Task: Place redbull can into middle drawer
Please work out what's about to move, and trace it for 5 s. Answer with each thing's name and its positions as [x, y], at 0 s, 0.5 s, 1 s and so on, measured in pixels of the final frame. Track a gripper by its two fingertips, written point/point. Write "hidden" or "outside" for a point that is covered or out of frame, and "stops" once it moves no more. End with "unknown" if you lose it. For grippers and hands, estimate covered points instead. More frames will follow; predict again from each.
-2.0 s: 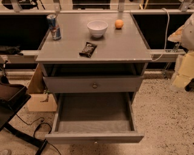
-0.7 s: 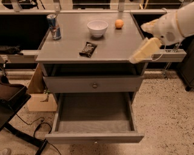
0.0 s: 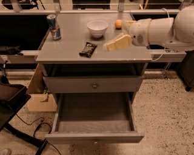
robot gripper with yellow fingers: [104, 47]/[122, 23] [97, 44]/[117, 20] [89, 35]/[110, 12] [80, 24]/[101, 5] [71, 17]/[92, 4] [62, 19]/[83, 6] [55, 24]/[74, 10] [49, 24]/[68, 13] [43, 21]/[62, 12] [39, 22]/[57, 12] [41, 22]/[53, 14]

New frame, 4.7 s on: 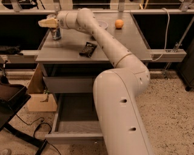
blue and silver Red Bull can: [54, 27] [53, 27] [54, 25] [54, 23] [54, 20] [59, 17] [67, 25] [75, 39] [79, 46] [80, 48] [78, 49]
robot gripper with yellow fingers: [39, 23]/[56, 12] [42, 21]/[51, 14] [43, 18]/[50, 13] [43, 16]/[50, 10] [43, 13]/[50, 8] [47, 7]/[54, 2] [54, 15]/[61, 9] [62, 30]/[69, 23] [67, 38]/[74, 31] [69, 41]/[76, 33] [67, 42]/[73, 35]

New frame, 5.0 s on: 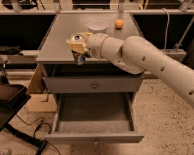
blue and silver Red Bull can: [78, 49] [73, 65] [69, 79] [70, 91] [76, 99] [79, 101] [78, 102] [78, 105] [79, 112] [80, 116] [80, 116]
robot gripper with yellow fingers: [67, 42]/[73, 35] [62, 60]/[68, 51] [59, 76]/[65, 66] [60, 89]/[66, 79] [67, 97]/[72, 88] [70, 100]/[75, 91] [70, 101]/[74, 92] [71, 105]/[75, 96] [73, 111]/[76, 103] [74, 115]/[77, 107] [74, 115]/[77, 107]

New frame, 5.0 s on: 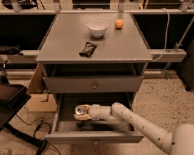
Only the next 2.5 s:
robot gripper with yellow fingers: [74, 115]/[77, 107] [73, 118]/[78, 104] [74, 122]/[80, 101] [76, 126]/[81, 99] [76, 128]/[79, 100] [83, 139]/[81, 107]

